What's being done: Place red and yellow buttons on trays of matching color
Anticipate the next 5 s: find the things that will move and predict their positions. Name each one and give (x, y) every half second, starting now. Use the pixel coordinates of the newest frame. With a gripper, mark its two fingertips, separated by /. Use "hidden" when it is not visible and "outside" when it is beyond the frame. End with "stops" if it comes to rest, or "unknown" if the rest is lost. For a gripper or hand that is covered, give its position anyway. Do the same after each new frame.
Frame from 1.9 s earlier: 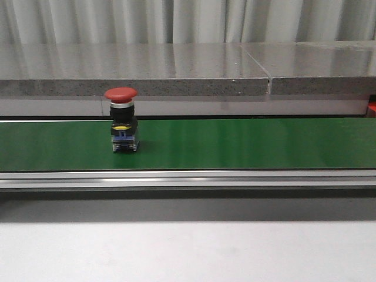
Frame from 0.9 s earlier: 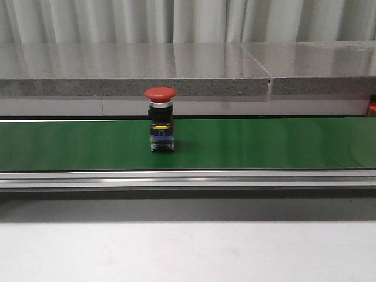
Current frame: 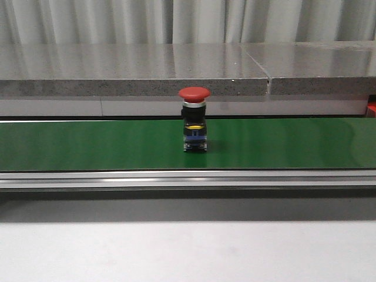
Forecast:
red push button: (194, 119) (212, 119) (233, 119) (251, 119) (269, 118) (288, 117) (295, 113) (297, 92) hidden hidden hidden
robot's right gripper: outside outside outside (284, 1)/(320, 3) (249, 62)/(282, 65) (262, 97)/(293, 94) (270, 104)/(290, 101) (282, 60)/(302, 59) outside outside outside

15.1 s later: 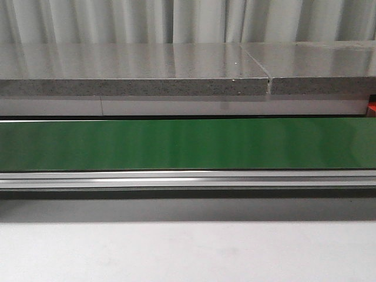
yellow push button: hidden (1, 127) (4, 122) (15, 118) (31, 118) (48, 118) (64, 118) (81, 117) (102, 117) (121, 117) (140, 116)

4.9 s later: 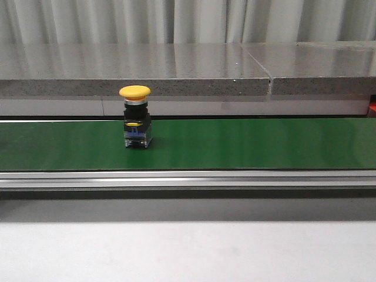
yellow push button: (136, 116) (154, 116) (172, 116) (189, 116) (207, 116) (222, 114) (243, 72) hidden hidden hidden hidden
red push button: hidden hidden hidden (21, 120) (38, 120) (57, 120) (76, 120) (94, 120) (110, 120) (129, 120) (147, 120)
robot's right gripper: outside outside outside (259, 25)/(302, 28) (220, 73)/(253, 73) (212, 104)/(233, 101) (217, 62)/(235, 62) (308, 14)/(331, 20) outside outside outside

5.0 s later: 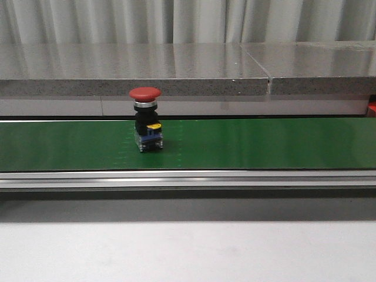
red push button: (147, 120) (165, 120) (184, 119) (202, 119) (222, 119) (239, 118) (258, 118) (276, 118) (295, 118) hidden hidden
robot's right gripper: outside outside outside outside outside outside outside (349, 10)/outside (300, 73)/(337, 73) (292, 102)/(314, 101) (315, 69)/(337, 69)

